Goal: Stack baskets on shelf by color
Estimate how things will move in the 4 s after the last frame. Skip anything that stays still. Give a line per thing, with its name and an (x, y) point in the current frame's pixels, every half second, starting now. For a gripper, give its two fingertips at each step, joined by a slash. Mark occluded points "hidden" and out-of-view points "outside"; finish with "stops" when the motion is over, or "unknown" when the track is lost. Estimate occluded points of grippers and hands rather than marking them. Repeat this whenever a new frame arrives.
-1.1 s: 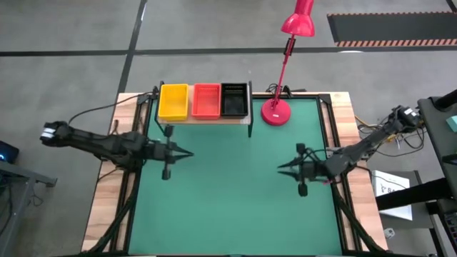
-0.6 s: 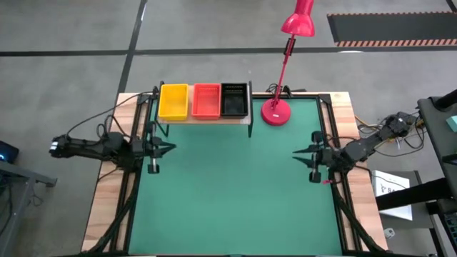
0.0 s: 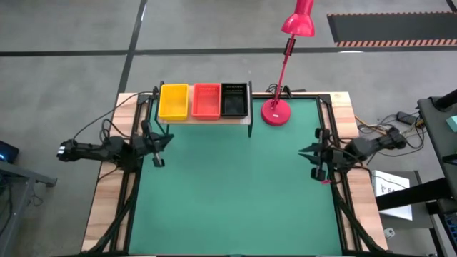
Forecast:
robot's right gripper: (294, 156)/(294, 155) (291, 145)/(291, 144) (287, 148)/(287, 147) stops

